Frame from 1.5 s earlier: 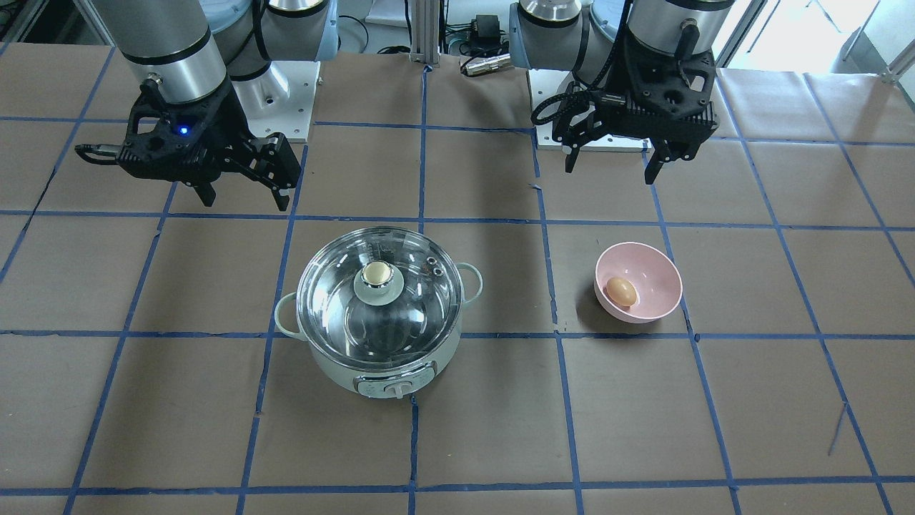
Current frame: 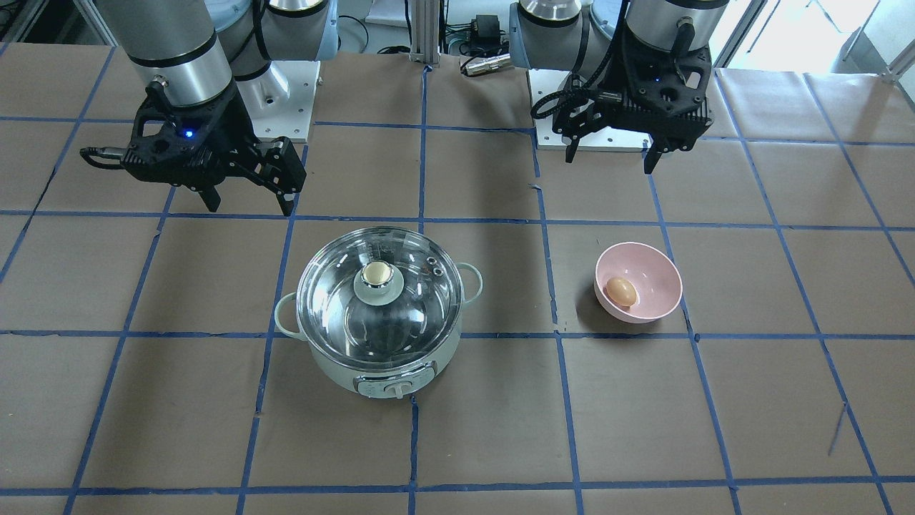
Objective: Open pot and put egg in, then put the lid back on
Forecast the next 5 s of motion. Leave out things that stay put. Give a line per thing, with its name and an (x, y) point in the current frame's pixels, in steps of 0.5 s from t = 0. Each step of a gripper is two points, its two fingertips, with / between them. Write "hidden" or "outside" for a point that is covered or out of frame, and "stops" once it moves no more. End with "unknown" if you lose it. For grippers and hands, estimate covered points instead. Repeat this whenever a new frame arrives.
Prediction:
glass pot lid: (379, 293) (379, 293) (379, 293) (379, 293) (378, 294) (378, 294) (372, 294) (353, 291) (323, 288) (318, 285) (311, 287)
robot's left gripper: (643, 169)/(572, 159) (644, 168)/(573, 158) (646, 168)/(575, 158) (646, 169)/(575, 158) (646, 170)/(575, 160) (651, 174)/(580, 164) (677, 200)/(610, 188) (674, 248)/(616, 238) (666, 267)/(614, 257) (667, 274)/(617, 262) (664, 281)/(617, 264)
robot's right gripper: (288, 218)/(220, 214) (358, 254)/(290, 253) (405, 287)/(340, 286) (407, 292)/(344, 291) (404, 291)/(345, 290) (395, 294)/(355, 293) (389, 293)/(358, 293) (376, 284)/(342, 283) (341, 281)/(306, 279) (331, 278)/(296, 276) (330, 279)/(295, 277)

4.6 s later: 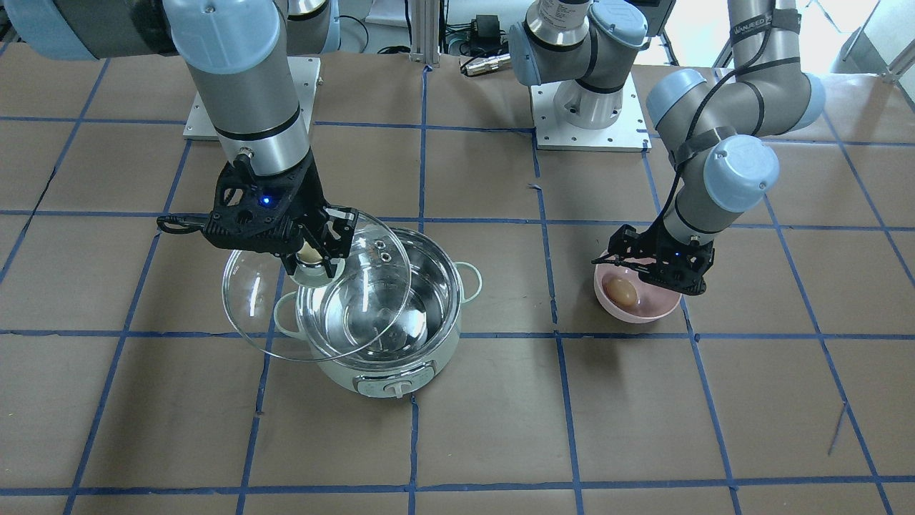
glass pot lid: (317, 285) (309, 287) (270, 280) (228, 271) (198, 257) stops
robot's left gripper: (667, 275)/(618, 262) (663, 282)/(616, 264) (664, 284)/(619, 264) (663, 283)/(618, 263) (662, 285)/(616, 265) (658, 299)/(612, 276) (653, 308)/(609, 282) stops
robot's right gripper: (332, 278)/(296, 276) (327, 280)/(292, 277) (279, 280)/(243, 276) (238, 268)/(202, 265) (203, 253)/(167, 251) stops

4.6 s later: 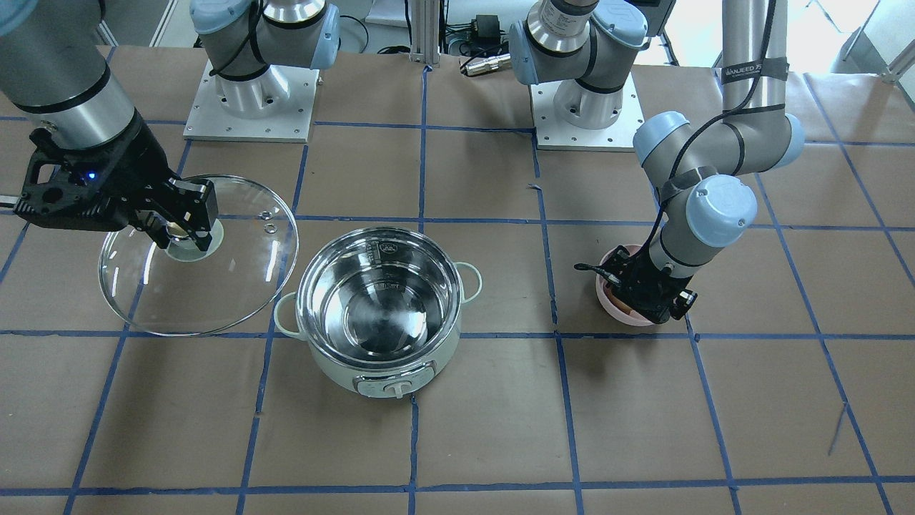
brown egg: (620, 292) (620, 292) (620, 292) (620, 292) (620, 292) hidden hidden hidden hidden (650, 320) (639, 311)
robot's left gripper: (651, 313)/(610, 285) (647, 311)/(610, 284) (639, 308)/(614, 290) (636, 307)/(615, 292) (636, 306)/(613, 289) (637, 308)/(611, 289) (635, 309)/(611, 291) (632, 309)/(612, 294) (633, 310)/(613, 295) (651, 321)/(629, 306) (664, 317)/(639, 302)

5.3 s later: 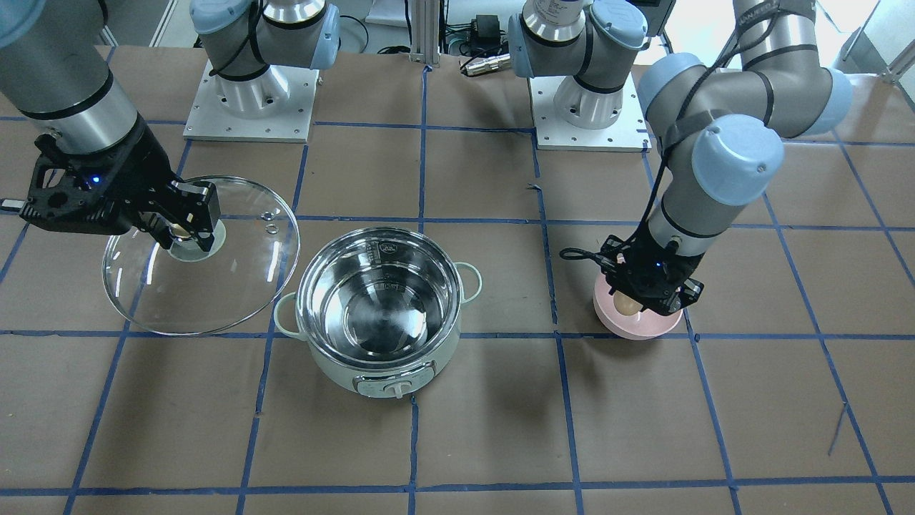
glass pot lid: (202, 255) (183, 257) (170, 258) (161, 258) (152, 259) (184, 259) (220, 259) (293, 265) (356, 270) (365, 277) (374, 284)
brown egg: (628, 302) (482, 292) (419, 300) (402, 317) (384, 334) (391, 343) (399, 352) stops
robot's left gripper: (640, 307)/(613, 292) (515, 295)/(487, 281) (402, 314)/(380, 296) (399, 329)/(382, 310) (404, 330)/(376, 301) (447, 280)/(405, 245) (572, 192)/(507, 167) (643, 162)/(573, 151) (647, 175)/(575, 166) stops
robot's right gripper: (207, 251)/(172, 249) (197, 253)/(161, 251) (163, 256)/(128, 253) (153, 257)/(118, 254) (154, 257)/(119, 253) (162, 256)/(127, 252) (223, 254)/(189, 252) (315, 255)/(282, 251) (374, 267)/(343, 264) (388, 274)/(356, 271) (390, 281)/(359, 278)

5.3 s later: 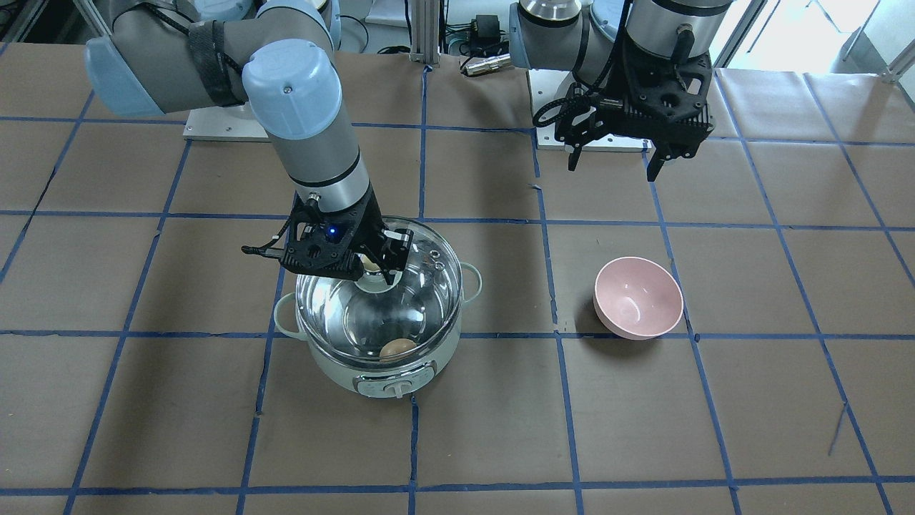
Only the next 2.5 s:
robot's right gripper: (390, 284)/(360, 281) (391, 285)/(360, 282) (391, 287)/(361, 284) (394, 288)/(357, 285) (382, 292)/(334, 287) (294, 275)/(230, 269)

